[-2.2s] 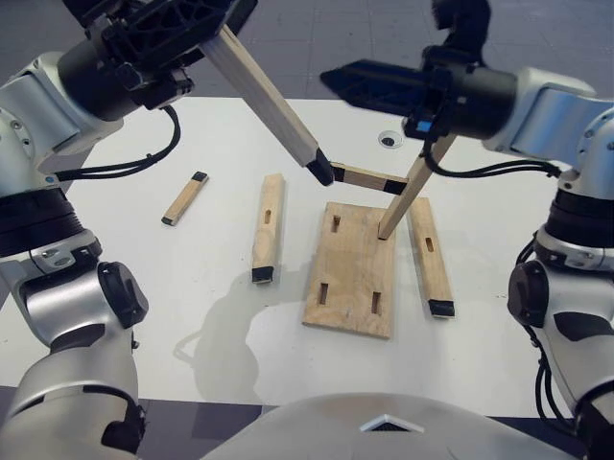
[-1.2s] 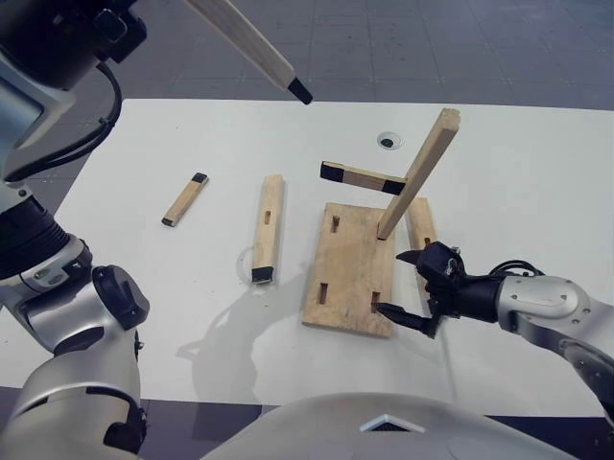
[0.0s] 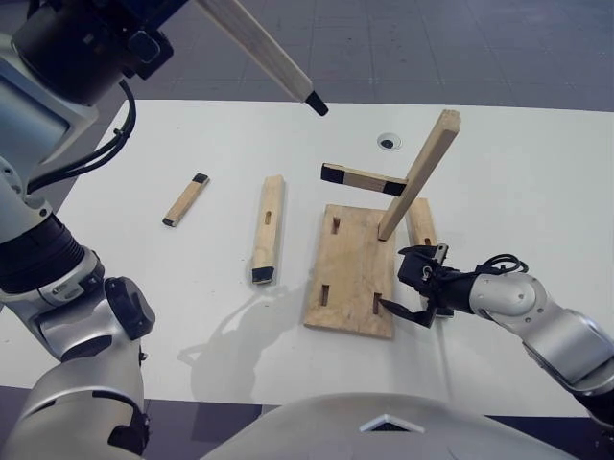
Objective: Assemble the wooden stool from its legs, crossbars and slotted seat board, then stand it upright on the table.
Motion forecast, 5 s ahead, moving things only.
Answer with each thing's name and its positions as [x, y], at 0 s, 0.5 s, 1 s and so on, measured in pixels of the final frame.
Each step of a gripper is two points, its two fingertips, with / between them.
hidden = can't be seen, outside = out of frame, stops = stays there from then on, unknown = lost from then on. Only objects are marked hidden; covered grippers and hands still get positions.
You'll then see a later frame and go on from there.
slotted wooden seat board: [352, 270] [377, 276] [385, 277] [381, 276] [378, 276] [377, 275] [375, 270] stops
long wooden stool leg: [419, 172] [404, 167] [394, 164] [389, 164] [387, 163] [386, 162] [390, 157] [394, 157] [399, 156] [398, 155] [391, 156]
long wooden stool leg: [235, 27] [215, 57] [207, 112] [230, 176] [258, 195] [281, 189] [290, 195] [289, 191] [289, 187] [292, 189] [291, 194]
short black-tipped wooden crossbar: [364, 180] [356, 194] [351, 200] [347, 199] [345, 198] [343, 196] [345, 190] [349, 187] [352, 184] [351, 184] [347, 187]
left gripper: [235, 0]/[213, 0] [259, 24]/[236, 18] [284, 115]/[261, 100] [297, 188]/[277, 173] [308, 203]/[290, 188] [328, 202]/[310, 183] [333, 198]/[316, 185] [332, 196]/[315, 181] [331, 193]/[315, 176] [333, 196]/[319, 178] [332, 204]/[319, 185]
right gripper: [378, 300]/[398, 252] [411, 287]/[429, 240] [421, 278]/[440, 233] [417, 278]/[437, 233] [415, 277]/[434, 232] [414, 276]/[433, 231] [412, 273]/[430, 229] [411, 277]/[427, 231] stops

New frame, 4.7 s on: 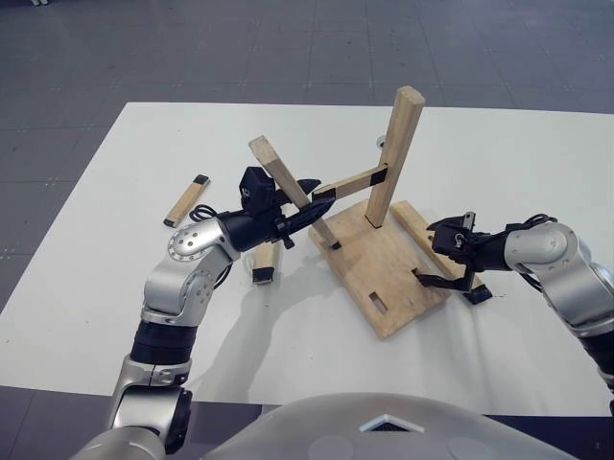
slotted wooden seat board: [378, 266] [375, 270] [373, 273] [371, 277] [372, 283] [371, 283] [368, 284] [368, 284] [368, 283] [367, 280] [358, 274]
long wooden stool leg: [395, 154] [388, 157] [385, 160] [387, 164] [393, 171] [394, 171] [395, 172] [396, 172] [397, 172] [396, 170] [386, 163]
short black-tipped wooden crossbar: [350, 185] [344, 188] [342, 191] [343, 195] [347, 200] [346, 200] [346, 200] [347, 200] [347, 200] [345, 197] [335, 190]
left gripper: [335, 198]/[321, 181] [330, 207]/[318, 187] [327, 208]/[316, 190] [330, 214]/[320, 192] [333, 220]/[323, 199] [332, 219]/[322, 198] [330, 217]/[321, 197] [330, 217]/[322, 197] [332, 216]/[322, 196] [329, 213]/[320, 193] [319, 206]/[311, 186]
right gripper: [415, 275]/[426, 228] [412, 278]/[423, 230] [410, 279]/[420, 231] [402, 266]/[416, 220] [397, 169]/[425, 136] [413, 35]/[440, 31] [336, 181]/[357, 160] [337, 199]/[355, 172] [358, 184]/[377, 163] [448, 170]/[460, 158] [404, 160]/[412, 151]

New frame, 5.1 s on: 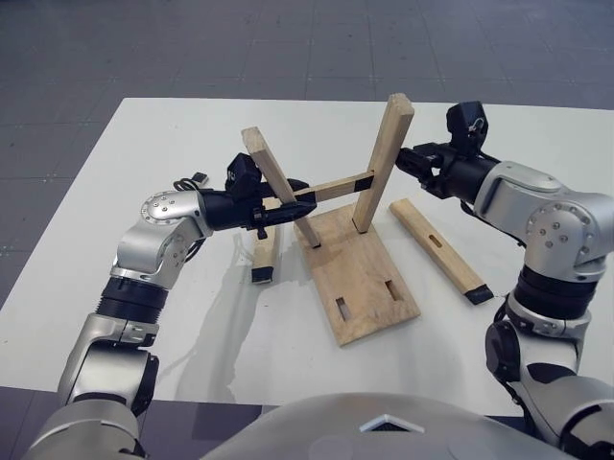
slotted wooden seat board: [356, 272] [359, 276] [372, 294] [378, 292] [375, 290] [375, 290] [387, 254] [383, 249] stops
long wooden stool leg: [384, 161] [390, 165] [419, 186] [425, 185] [425, 185] [427, 185] [424, 149] [419, 144] [417, 141] stops
long wooden stool leg: [280, 186] [286, 189] [308, 200] [315, 199] [315, 195] [317, 193] [327, 164] [325, 159] [322, 157] stops
short black-tipped wooden crossbar: [333, 189] [339, 193] [363, 208] [369, 207] [369, 205] [370, 204] [375, 171] [371, 165] [370, 163] stops
left gripper: [317, 204]/[309, 185] [322, 209]/[315, 188] [342, 223]/[337, 201] [348, 221]/[343, 199] [347, 218]/[344, 197] [326, 239]/[315, 202] [277, 78]/[240, 38] [362, 42]/[300, 18] outside [427, 102]/[355, 81] [409, 64]/[326, 56]
right gripper: [395, 158]/[403, 149] [392, 166]/[400, 155] [472, 103]/[480, 98] [475, 11]/[494, 4] [375, 326]/[371, 287] [374, 313]/[372, 278] [375, 271]/[384, 241] [370, 260]/[380, 236] [366, 259]/[378, 236] [363, 254]/[377, 232] [402, 245]/[417, 220]

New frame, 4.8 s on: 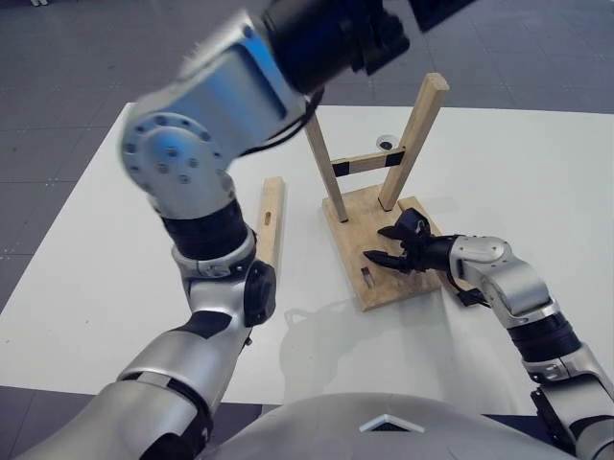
left gripper: [485, 0]/[384, 0] [295, 160]/[240, 140] [279, 228]/[230, 213] [285, 229]/[238, 214] [252, 220]/[205, 208] [187, 222]/[144, 207] [189, 228]/[149, 210] [194, 222]/[157, 209] [196, 219]/[171, 212] [195, 217]/[179, 214] [261, 123]/[240, 122]
right gripper: [363, 253]/[377, 231] [461, 234]/[477, 204] [442, 273]/[453, 243] [422, 267]/[432, 237] [410, 265]/[420, 236] [415, 230]/[435, 202] [408, 222]/[426, 192] [400, 220]/[418, 188] [394, 216]/[413, 184] [385, 173]/[413, 140] [376, 83]/[405, 64]

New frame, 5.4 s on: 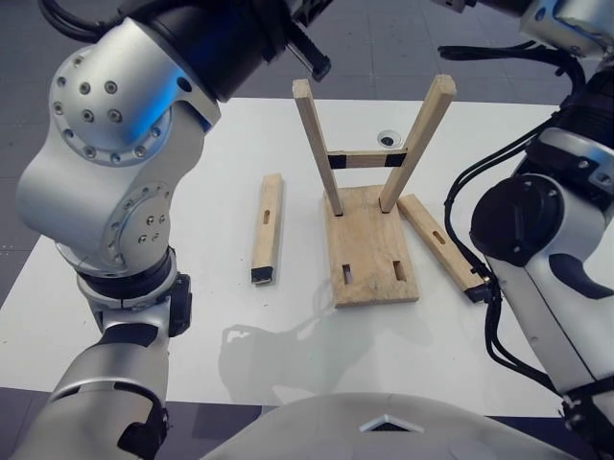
short black-tipped wooden crossbar: hidden hidden [345, 0] [344, 2] [342, 4] hidden [488, 156] [478, 183] [469, 210] [453, 209] [454, 211]
left gripper: [350, 0]/[321, 0] [312, 0]/[288, 0] [364, 0]/[338, 0] [359, 10]/[332, 4] [367, 25]/[327, 5] [368, 42]/[299, 12] [345, 50]/[261, 25] [345, 54]/[262, 29] [344, 58]/[263, 33] [348, 62]/[268, 36] [349, 64]/[270, 37]
right gripper: [369, 0]/[393, 0] [393, 0]/[417, 0] [389, 0]/[413, 0] [383, 0]/[401, 0] [379, 0]/[393, 0] outside [486, 130]/[498, 124] [475, 162]/[486, 155] [463, 193]/[474, 186] [447, 192]/[459, 185] [447, 195]/[460, 188]

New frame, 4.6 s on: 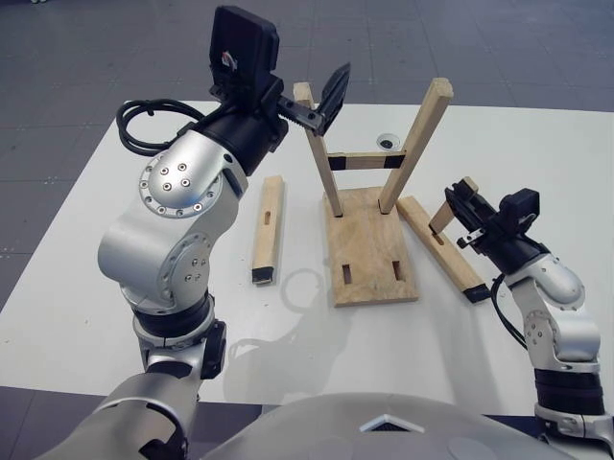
long wooden stool leg: [443, 249] [446, 247] [450, 245] [452, 246] [454, 241] [456, 236] [460, 233] [467, 234] stops
short black-tipped wooden crossbar: [452, 206] [455, 212] [463, 211] [464, 215] [465, 211] [467, 205] [474, 202] [485, 201] stops
right gripper: [445, 190]/[458, 183] [448, 196]/[460, 189] [456, 194]/[468, 187] [457, 200]/[469, 193] [458, 196]/[470, 189] [460, 190]/[473, 183] [469, 186]/[482, 178] [485, 181]/[501, 176] [488, 154]/[516, 154] [499, 75]/[549, 75] [511, 56]/[561, 52]

